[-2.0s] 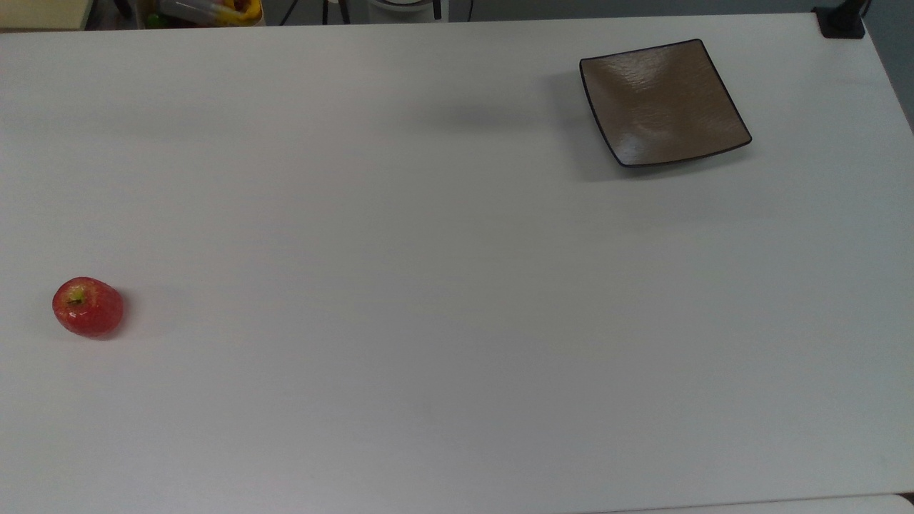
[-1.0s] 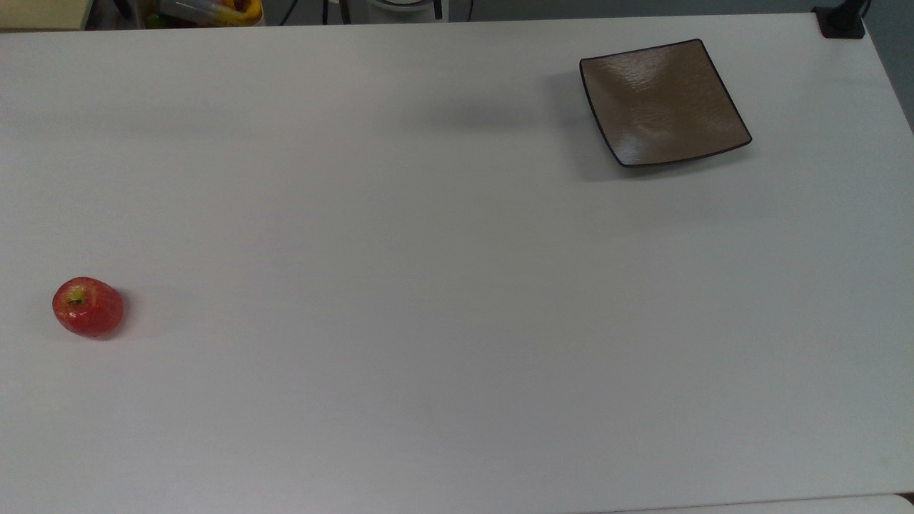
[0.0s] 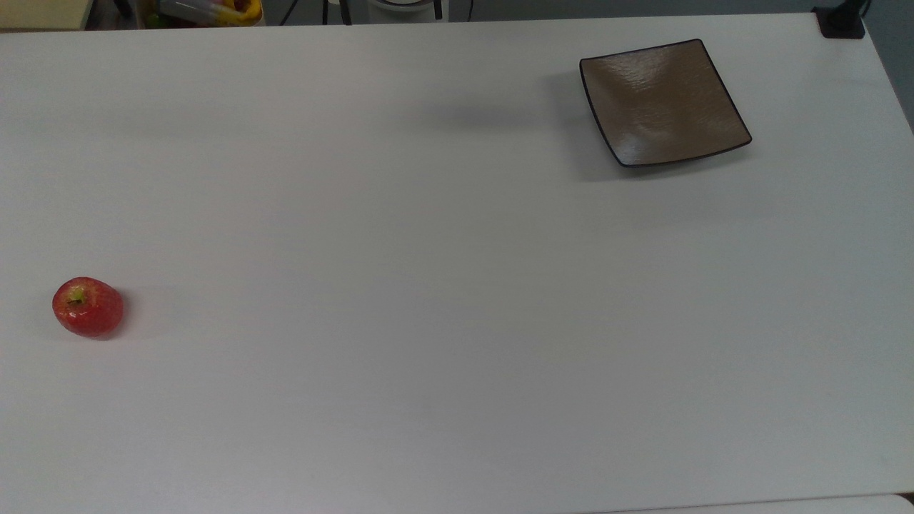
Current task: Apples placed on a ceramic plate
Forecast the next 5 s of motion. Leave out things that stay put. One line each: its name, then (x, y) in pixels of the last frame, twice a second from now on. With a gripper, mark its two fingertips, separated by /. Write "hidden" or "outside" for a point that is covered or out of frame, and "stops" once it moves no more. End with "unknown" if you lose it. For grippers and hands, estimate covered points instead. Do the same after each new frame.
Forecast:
red apple: (89, 307) (89, 307) (89, 307) (89, 307) (89, 307) (89, 307) (89, 307) (91, 307) (91, 308) (69, 296) (130, 189)
gripper: (353, 20)/(434, 15) (321, 29)/(405, 22) (219, 76)/(305, 67) (106, 153)/(194, 150) (36, 228)/(121, 234) (30, 277)/(109, 287) (40, 294)/(113, 305) (55, 303)/(125, 314) (61, 308)/(118, 315) (38, 300)/(99, 308) (75, 183)/(146, 186)

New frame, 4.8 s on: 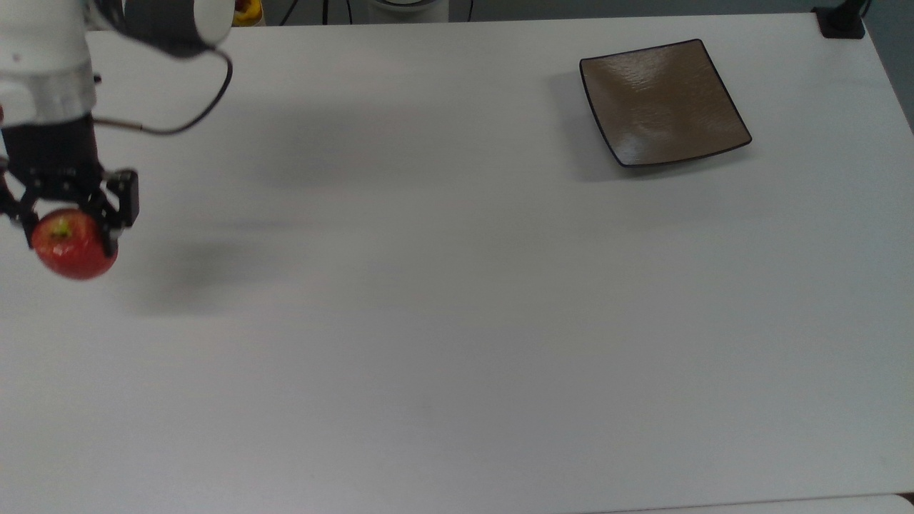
red apple: (74, 243) (217, 106) (379, 12) (557, 1) (666, 21) (690, 73) (678, 98) (671, 102) stops
gripper: (39, 245)/(107, 252) (171, 84)/(241, 80) (339, 13)/outside outside (654, 29)/(699, 8) (669, 84)/(708, 67) (659, 114)/(694, 98) (654, 115)/(695, 98) (655, 101)/(704, 87) (633, 22)/(702, 16) outside

